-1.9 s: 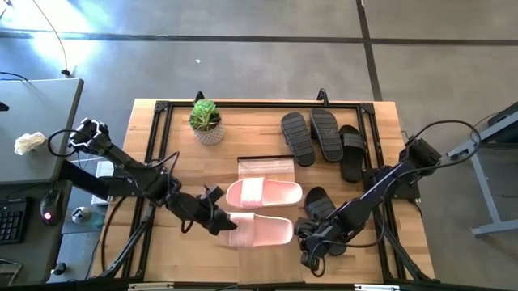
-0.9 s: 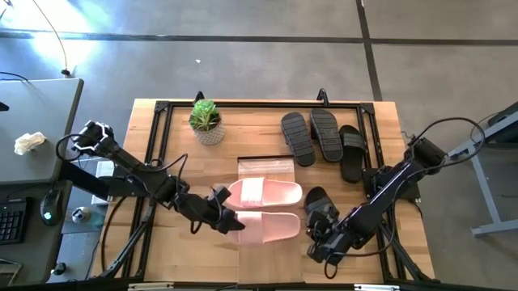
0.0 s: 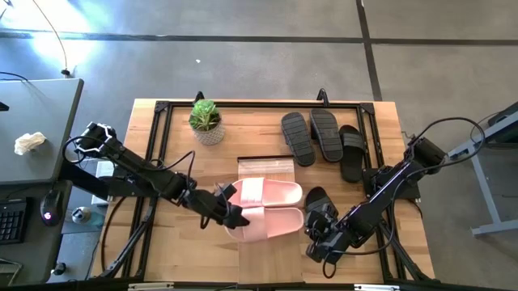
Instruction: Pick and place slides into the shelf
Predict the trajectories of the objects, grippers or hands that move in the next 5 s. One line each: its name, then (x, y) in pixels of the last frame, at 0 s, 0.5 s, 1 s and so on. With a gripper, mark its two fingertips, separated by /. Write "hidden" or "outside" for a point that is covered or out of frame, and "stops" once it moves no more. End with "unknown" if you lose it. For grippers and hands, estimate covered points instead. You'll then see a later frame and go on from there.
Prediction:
robot's left gripper: (249, 223)/(250, 223) (245, 221)/(250, 223) (243, 219)/(249, 223) (237, 217)/(241, 221) (206, 229)/(208, 237) (221, 230)/(225, 237) (225, 230)/(228, 236) (226, 227)/(230, 233) (229, 228)/(232, 235) (228, 228)/(231, 235) (216, 235)/(219, 242)
robot's right gripper: (305, 232)/(305, 232) (305, 232)/(305, 232) (306, 232)/(306, 232) (307, 232)/(307, 232) (319, 219)/(319, 219) (310, 215)/(310, 215) (306, 217)/(306, 217) (305, 218)/(305, 218) (305, 217)/(305, 217) (319, 208)/(319, 208) (338, 211)/(338, 211)

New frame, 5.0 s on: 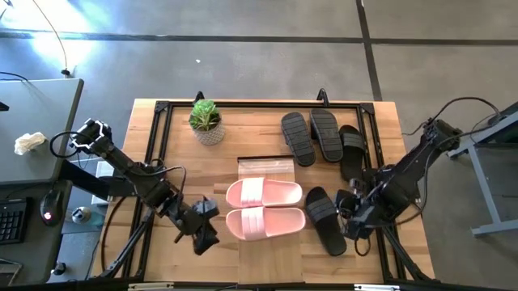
black slide sandal: (325, 221) (325, 221) (325, 221) (326, 220) (331, 224) (345, 231) (369, 232) (340, 217) (296, 216) (284, 214) (275, 206)
robot's left gripper: (216, 235)/(219, 242) (212, 235)/(213, 243) (212, 234)/(214, 243) (213, 234)/(215, 242) (221, 240)/(222, 248) (216, 235)/(213, 242) (210, 208)/(204, 213) (223, 183)/(218, 195) (241, 179)/(240, 191) (239, 190)/(236, 202) (240, 198)/(236, 208)
robot's right gripper: (338, 211)/(338, 211) (332, 215)/(333, 209) (331, 217)/(331, 206) (327, 209)/(328, 203) (338, 200)/(338, 199) (347, 209)/(347, 209) (357, 223)/(357, 223) (327, 189)/(327, 189) (281, 198)/(281, 198) (273, 193)/(273, 193) (263, 184)/(263, 184)

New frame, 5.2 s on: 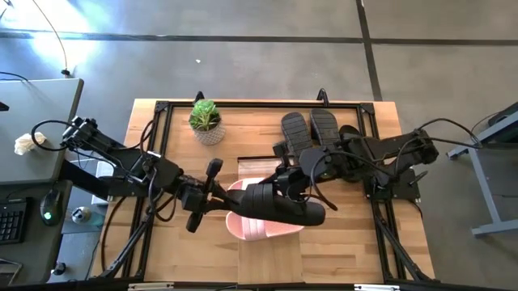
black slide sandal: (274, 205) (272, 196) (255, 171) (248, 161) (248, 162) (251, 161) (262, 153) (316, 154) (343, 177) (353, 202) (324, 213)
robot's left gripper: (239, 204)/(238, 207) (238, 196)/(237, 198) (222, 178)/(222, 180) (218, 177)/(219, 178) (219, 178)/(220, 179) (220, 178)/(220, 180) (218, 173)/(220, 180) (213, 162)/(218, 176) stops
robot's right gripper: (262, 183)/(262, 183) (268, 181)/(267, 176) (297, 160)/(296, 150) (318, 134)/(321, 135) (291, 145)/(295, 146) (281, 148)/(284, 148) (296, 138)/(296, 138) (345, 140)/(346, 140) (368, 157)/(369, 157) (373, 188)/(374, 188) (345, 199)/(346, 198)

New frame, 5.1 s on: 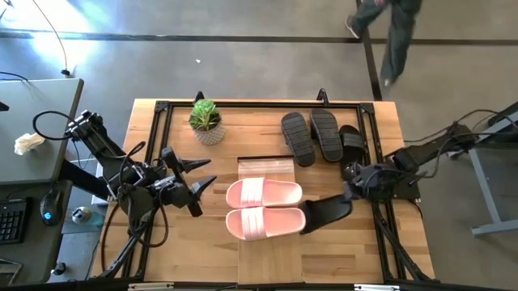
black slide sandal: (316, 214) (305, 222) (293, 237) (277, 252) (270, 264) stops
robot's left gripper: (211, 162)/(217, 175) (212, 162)/(217, 175) (211, 160)/(217, 174) (210, 160)/(217, 174) (210, 160)/(217, 174) (211, 161)/(217, 174) (211, 161)/(217, 174) (211, 161)/(217, 174) (211, 161)/(217, 174) (213, 164)/(218, 178) (216, 172)/(220, 187)
robot's right gripper: (339, 201)/(340, 200) (328, 211)/(329, 211) (319, 228)/(319, 228) (305, 250)/(306, 250) (298, 258)/(298, 258) (298, 260)/(299, 260) (298, 261)/(300, 261) (300, 262)/(304, 261) (310, 255)/(315, 253) (318, 244)/(323, 240) (337, 215)/(341, 208)

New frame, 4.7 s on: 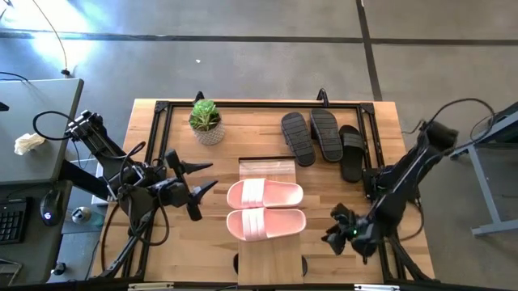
black slide sandal: (351, 153) (351, 153) (351, 153) (351, 153) (351, 153) (353, 151) (355, 148) (358, 145) (334, 153) (311, 161) (293, 169)
robot's left gripper: (214, 165)/(219, 180) (216, 172)/(220, 187) (216, 173)/(220, 189) (216, 173)/(220, 189) (216, 173)/(220, 189) (216, 173)/(220, 189) (216, 173)/(220, 188) (216, 173)/(220, 189) (217, 178)/(219, 194) (218, 157)/(221, 170) (226, 159)/(228, 173)
robot's right gripper: (322, 238)/(326, 232) (350, 185)/(355, 177) (356, 157)/(360, 150) (353, 152)/(357, 145) (357, 152)/(362, 146) (361, 151)/(364, 146) (363, 147)/(363, 147) (367, 139)/(367, 139) (349, 126)/(349, 126) (322, 128)/(322, 128) (290, 156)/(290, 156)

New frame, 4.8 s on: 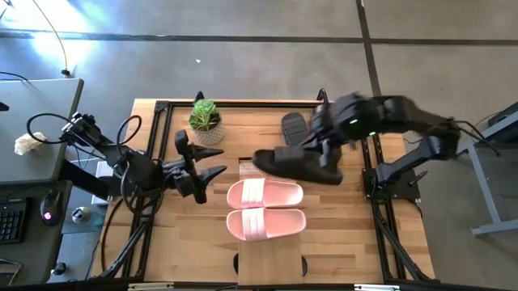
black slide sandal: (297, 166) (286, 175) (277, 183) (277, 183) (276, 181) (274, 171) (270, 157) (270, 154) (270, 153) (279, 151) (295, 147)
robot's left gripper: (224, 154)/(228, 167) (229, 168)/(230, 182) (237, 170)/(237, 184) (244, 180)/(242, 195) (244, 189)/(244, 191) (244, 184)/(244, 186) (242, 173)/(242, 174) (241, 169)/(241, 170) (241, 168)/(241, 169) (241, 168)/(241, 170) (237, 158)/(238, 167)
robot's right gripper: (300, 148)/(300, 148) (282, 157)/(282, 157) (278, 165)/(278, 165) (274, 166)/(274, 166) (274, 164)/(274, 164) (283, 161)/(282, 158) (312, 148)/(315, 147) (322, 131)/(326, 134) (305, 130)/(308, 133) (301, 135)/(303, 138) (302, 132)/(302, 132)

